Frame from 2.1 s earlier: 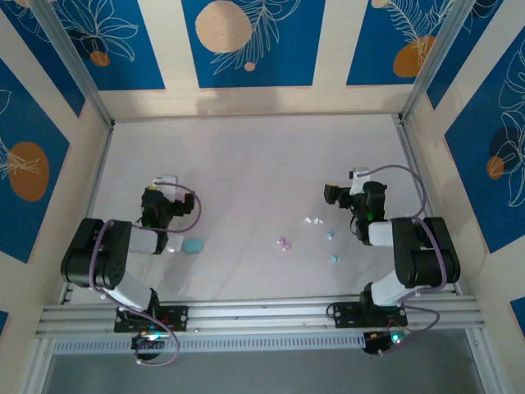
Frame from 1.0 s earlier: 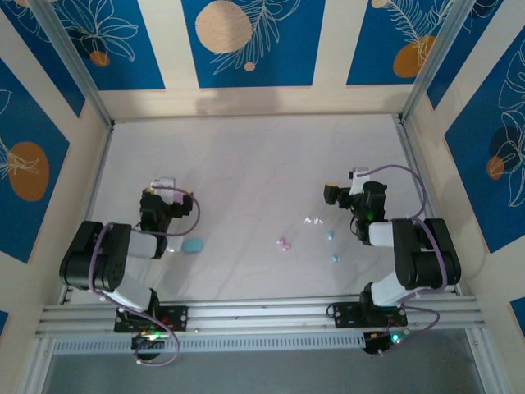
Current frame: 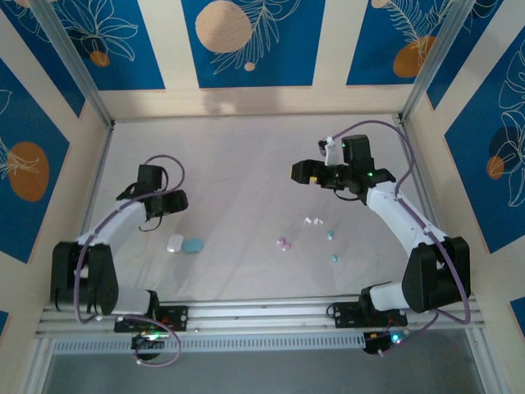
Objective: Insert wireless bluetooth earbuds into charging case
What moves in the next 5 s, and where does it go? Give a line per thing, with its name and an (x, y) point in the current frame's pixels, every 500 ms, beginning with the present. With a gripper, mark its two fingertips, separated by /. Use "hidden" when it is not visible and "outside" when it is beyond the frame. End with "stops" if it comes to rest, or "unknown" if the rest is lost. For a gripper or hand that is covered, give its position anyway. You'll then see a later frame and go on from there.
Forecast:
pink earbud charging case: hidden (180, 201) (180, 201) (198, 206) (244, 217) (253, 219) (253, 219) (253, 219) hidden hidden hidden
robot's left gripper: (162, 205)/(181, 200) (167, 203)/(185, 196) (172, 203)/(186, 197) (184, 201)/(194, 197) (248, 214)/(258, 215) (249, 219)/(257, 221) (247, 219)/(260, 217) (235, 209)/(254, 202) (175, 200)/(205, 193) (164, 203)/(194, 194) (164, 204)/(193, 195)
robot's right gripper: (298, 168)/(318, 172) (293, 178)/(315, 181) (293, 182)/(316, 186) (293, 186)/(317, 190) (312, 185)/(338, 194) (333, 190)/(357, 203) (325, 192)/(348, 204) (289, 198)/(311, 200) (256, 219)/(277, 213) (250, 218)/(269, 213) (254, 218)/(266, 213)

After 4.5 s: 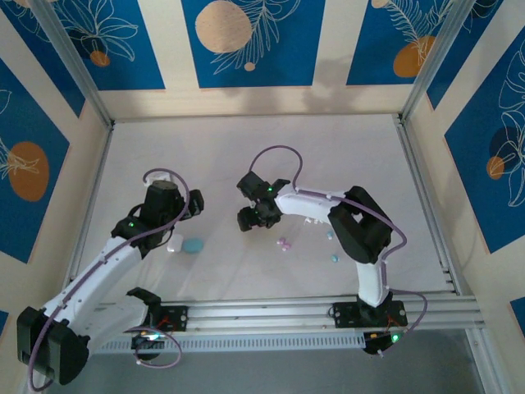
pink earbud charging case: hidden hidden (250, 204) (255, 192) (257, 189) (257, 185) (257, 177) (258, 170) (258, 168) stops
robot's left gripper: (164, 202)/(194, 194) (164, 204)/(193, 195) (183, 194)/(208, 189) (233, 182)/(244, 181) (246, 188)/(256, 186) (251, 185)/(257, 184) (254, 179)/(255, 177) (254, 168)/(255, 166) (254, 166)/(255, 164) (255, 164)/(256, 162) (252, 170)/(257, 164)
robot's right gripper: (250, 218)/(269, 213) (254, 218)/(267, 213) (251, 205)/(260, 200) (259, 191)/(265, 181) (258, 189)/(263, 179) (258, 188)/(263, 177) (273, 175)/(286, 156) (266, 174)/(277, 153) (262, 166)/(270, 148) (261, 165)/(268, 150) (267, 161)/(271, 151)

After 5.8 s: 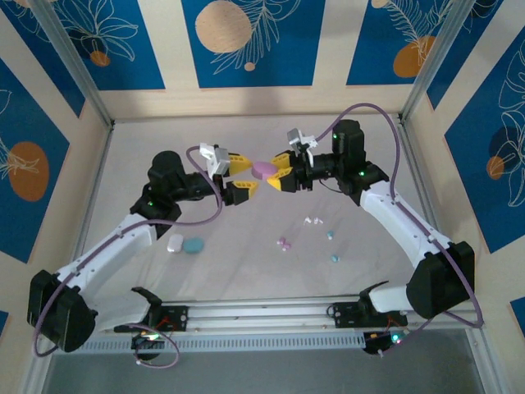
robot's left gripper: (253, 163)/(259, 181) (257, 164)/(261, 180) (260, 164)/(264, 178) (261, 166)/(264, 180) (261, 166)/(264, 180) (260, 166)/(263, 178) (261, 167)/(263, 177) (262, 168)/(264, 178) (262, 168)/(264, 178) (260, 170)/(263, 179) (259, 164)/(263, 173)
robot's right gripper: (267, 170)/(269, 161) (266, 172)/(267, 162) (265, 171)/(266, 162) (264, 169)/(265, 159) (264, 170)/(265, 160) (265, 170)/(267, 160) (266, 171)/(268, 158) (269, 159)/(273, 146) (268, 149)/(276, 141) (275, 146)/(284, 138) (267, 146)/(274, 150)

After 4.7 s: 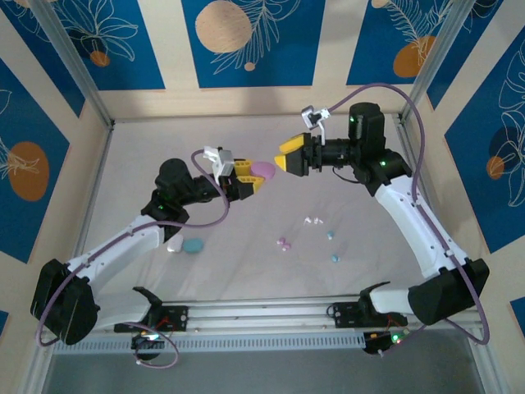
pink earbud charging case: (263, 171) (262, 165) (260, 160) (260, 159) (260, 158) (261, 158) (261, 157) (262, 157) stops
robot's left gripper: (259, 167)/(263, 175) (258, 160)/(262, 170) (257, 156)/(262, 167) (259, 153)/(266, 168) (259, 152)/(266, 166) (260, 151)/(266, 165) (260, 150)/(267, 165) (261, 151)/(267, 165) (262, 154)/(267, 164) (262, 158)/(266, 166) (264, 159)/(268, 167)
robot's right gripper: (277, 149)/(286, 140) (262, 152)/(267, 159) (262, 153)/(264, 156) (262, 148)/(263, 152) (263, 147)/(263, 150) (264, 146)/(265, 149) (264, 144)/(265, 148) (264, 146)/(265, 149) (267, 144)/(269, 153) (276, 154)/(286, 147) (271, 162)/(285, 151)

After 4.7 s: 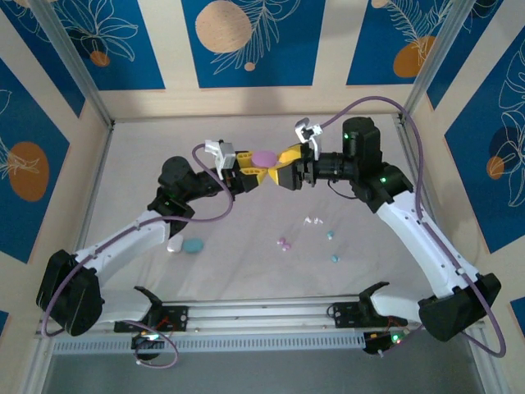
pink earbud charging case: (264, 160) (265, 161) (266, 161) (260, 162) (254, 163) (248, 164) stops
pink earbud: (286, 247) (286, 247) (286, 247) (286, 247) (286, 247) (286, 247) (286, 247) (286, 247) (286, 248) (288, 251) (294, 255)
robot's left gripper: (263, 158)/(267, 166) (264, 159)/(268, 167) (266, 163)/(269, 172) (261, 164)/(265, 172) (252, 165)/(257, 174) (247, 166)/(252, 174) stops
robot's right gripper: (272, 161)/(283, 150) (272, 161)/(286, 150) (283, 143)/(297, 139) (312, 129)/(324, 130) (306, 203)/(314, 206) (292, 240)/(301, 245) (289, 238)/(297, 244) (289, 239)/(296, 244) (289, 238)/(295, 241) (290, 244)/(296, 244) (295, 246)/(304, 245)

